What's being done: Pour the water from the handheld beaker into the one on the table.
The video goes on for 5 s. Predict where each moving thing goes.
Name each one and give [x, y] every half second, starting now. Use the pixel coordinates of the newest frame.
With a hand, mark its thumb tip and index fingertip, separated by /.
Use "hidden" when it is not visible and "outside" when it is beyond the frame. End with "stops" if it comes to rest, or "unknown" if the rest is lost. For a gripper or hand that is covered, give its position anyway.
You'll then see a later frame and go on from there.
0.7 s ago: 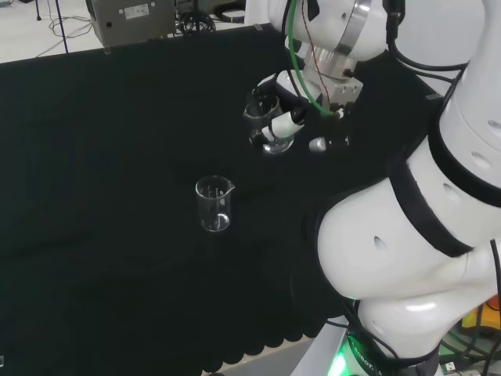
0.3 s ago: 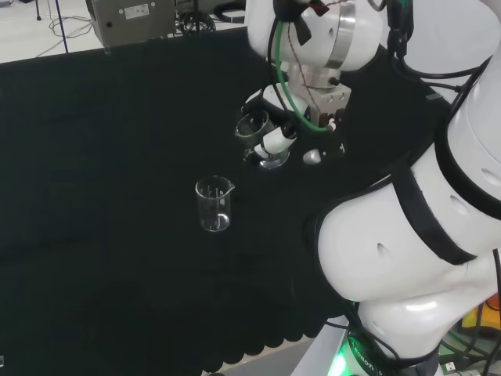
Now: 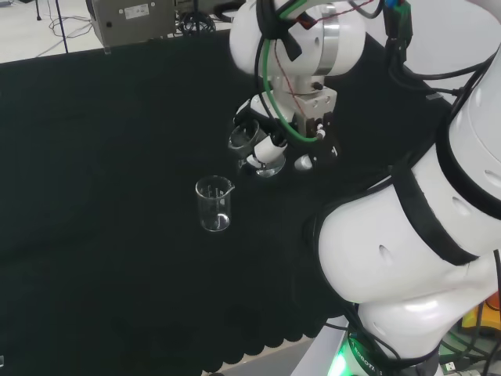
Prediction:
clear glass beaker: [257, 149] [254, 156] [252, 164] [250, 170] [247, 170] [244, 169] [243, 167] [246, 164] [246, 163] [244, 164] [241, 165]
black and white robot hand: [243, 168]/[236, 125] [242, 177]/[231, 136] [242, 186]/[226, 147] [242, 193]/[221, 155] [240, 193]/[219, 155] [237, 193]/[216, 156] [237, 191]/[216, 155] [240, 189]/[218, 152] [239, 189]/[217, 152] [238, 190]/[215, 154] [236, 191]/[213, 155]

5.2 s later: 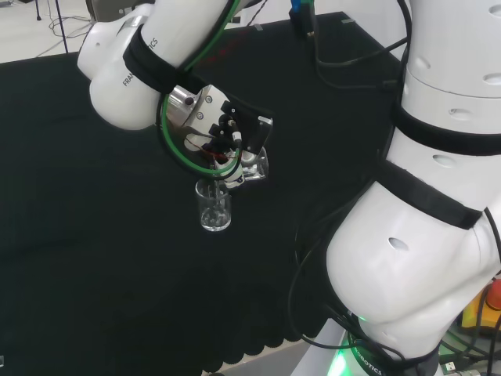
clear glass beaker: [240, 165] [235, 166] [234, 165] [235, 165] [236, 165] [236, 166] [238, 165] [239, 159] [242, 152] [235, 141] [239, 133]
black and white robot hand: [235, 192]/[211, 156] [232, 192]/[207, 157] [231, 191]/[205, 157] [232, 192]/[206, 157] [233, 192]/[207, 157] [233, 193]/[207, 158] [234, 191]/[208, 157] [233, 186]/[210, 151] [233, 175]/[213, 140] [225, 165]/[206, 125] [230, 155]/[213, 114]

